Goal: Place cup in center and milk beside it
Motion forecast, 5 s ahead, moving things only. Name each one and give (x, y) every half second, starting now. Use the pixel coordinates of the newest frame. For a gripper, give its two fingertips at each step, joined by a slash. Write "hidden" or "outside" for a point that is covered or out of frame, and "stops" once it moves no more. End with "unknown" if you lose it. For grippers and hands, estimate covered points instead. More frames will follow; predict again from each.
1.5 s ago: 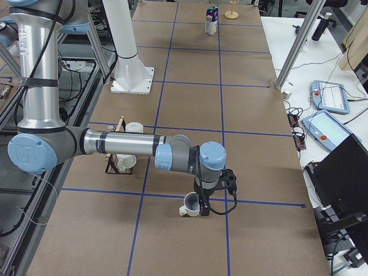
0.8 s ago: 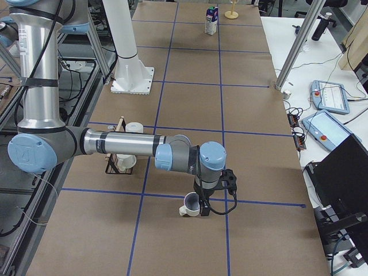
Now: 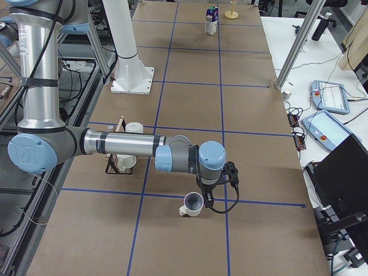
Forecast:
white mug with dark interior: (191, 205) (191, 205) (191, 205) (194, 202) (203, 192) (212, 182) (220, 153) (222, 120) (218, 99) (205, 87) (195, 77)
right gripper: (209, 207)/(208, 200) (208, 210)/(205, 203) (207, 213)/(202, 207) (208, 212)/(203, 206) (216, 201)/(211, 196) (224, 190)/(220, 185) (231, 159)/(228, 155) (230, 123)/(228, 120) (220, 100)/(219, 97) (207, 87)/(207, 84) (199, 76)/(199, 73)

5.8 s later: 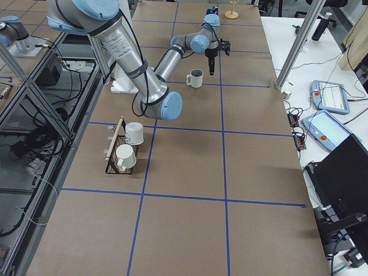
blue and white milk carton: (211, 21) (211, 21) (211, 21) (211, 21) (211, 21) (211, 21) (211, 21) (211, 21) (209, 25) (208, 29) (204, 42)
right gripper: (212, 75)/(212, 71) (221, 114)/(221, 109) (230, 153)/(229, 147) (215, 199)/(215, 192) (210, 205)/(209, 198) (208, 207)/(208, 200) stops
left gripper: outside outside outside outside (211, 8)/(211, 5) (211, 10)/(211, 7) (211, 12)/(211, 9) (210, 15)/(211, 11) (209, 17)/(209, 13) (207, 19)/(207, 16) (203, 32)/(203, 29)

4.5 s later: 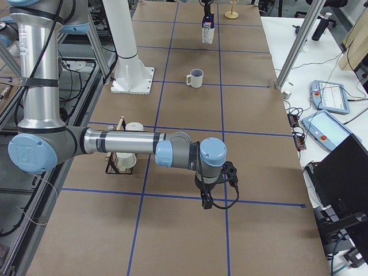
blue and white milk carton: (208, 29) (204, 41) (199, 54) (196, 63) stops
right gripper: (207, 209)/(206, 201) (207, 209)/(207, 201) (208, 208)/(207, 201) (208, 208)/(208, 201) (209, 209)/(208, 201) (207, 211)/(207, 204) (206, 214)/(205, 206) (204, 216)/(204, 209) stops
left gripper: (208, 18)/(208, 16) (203, 32)/(203, 29) (199, 45)/(199, 42) (195, 55)/(195, 51) (194, 56)/(194, 52) outside outside outside outside outside outside

